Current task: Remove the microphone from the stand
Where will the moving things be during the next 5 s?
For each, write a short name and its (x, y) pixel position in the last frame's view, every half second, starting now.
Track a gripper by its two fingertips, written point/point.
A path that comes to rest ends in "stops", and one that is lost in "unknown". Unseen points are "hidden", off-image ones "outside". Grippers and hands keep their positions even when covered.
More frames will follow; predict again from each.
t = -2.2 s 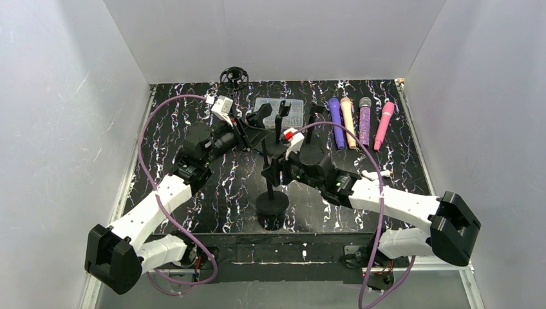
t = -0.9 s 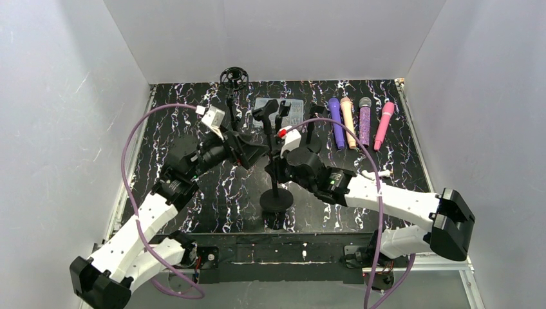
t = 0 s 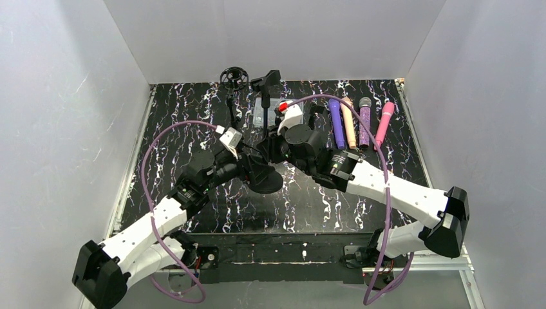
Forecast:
robot's left gripper: (265, 159)/(274, 168) (274, 159)/(275, 160) (275, 159)/(276, 161) (277, 157)/(281, 162) (281, 156)/(284, 160) (278, 159)/(280, 160) (284, 169)/(285, 171) (279, 158)/(280, 160) (275, 151)/(277, 153) (276, 153)/(277, 155) (282, 159)/(283, 161)
robot's right gripper: (259, 145)/(265, 143) (260, 143)/(267, 142) (261, 141)/(266, 139) (263, 138)/(266, 136) (257, 137)/(263, 135) (257, 139)/(262, 137) (267, 148)/(267, 145) (271, 128)/(280, 121) (258, 137)/(276, 134) (260, 137)/(266, 135) (263, 141)/(266, 137)

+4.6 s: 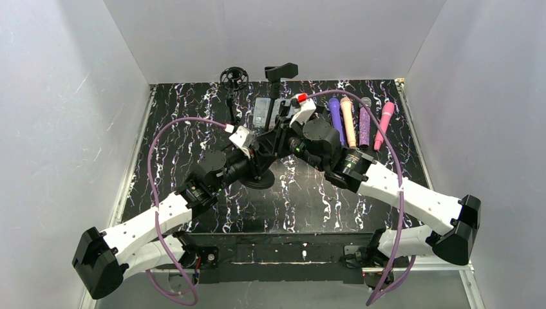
black round-base microphone stand: (268, 129) (269, 129) (271, 128) (272, 129) (276, 139) (279, 149) (282, 157) (278, 154) (273, 151) stops
robot's left gripper: (275, 153)/(277, 155) (281, 159)/(283, 161) (281, 163)/(282, 165) (281, 159)/(283, 161) (284, 156)/(285, 158) (285, 158)/(286, 160) (280, 158)/(288, 168) (251, 154)/(271, 167) (233, 161)/(256, 169) (231, 157)/(255, 166) (234, 155)/(257, 164)
robot's right gripper: (260, 137)/(266, 135) (263, 141)/(266, 137) (269, 142)/(272, 130) (274, 137)/(284, 126) (271, 121)/(285, 113) (272, 114)/(283, 110) (272, 122)/(274, 121) (271, 139)/(273, 137) (265, 138)/(268, 136) (264, 137)/(266, 135) (260, 142)/(271, 133)

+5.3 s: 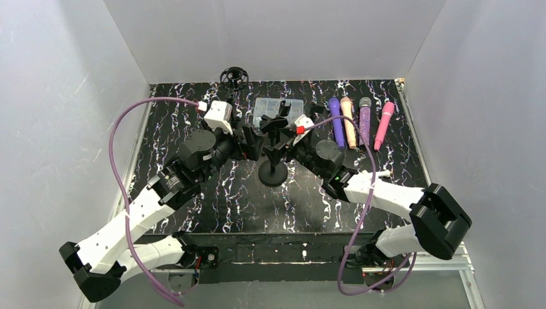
robot's left gripper: (240, 129)/(265, 137) (244, 116)/(271, 119) (243, 114)/(269, 115) (243, 116)/(270, 116) (243, 117)/(269, 116) (242, 116)/(268, 116) (242, 121)/(268, 120) (241, 126)/(267, 126) (239, 126)/(266, 129) (228, 120)/(256, 125) (213, 124)/(242, 130)
robot's right gripper: (261, 145)/(280, 129) (268, 152)/(287, 136) (272, 153)/(291, 137) (268, 147)/(288, 132) (274, 135)/(296, 122) (273, 115)/(296, 105) (273, 118)/(293, 113) (276, 131)/(296, 126) (277, 133)/(298, 128) (279, 113)/(305, 108) (299, 107)/(325, 102)

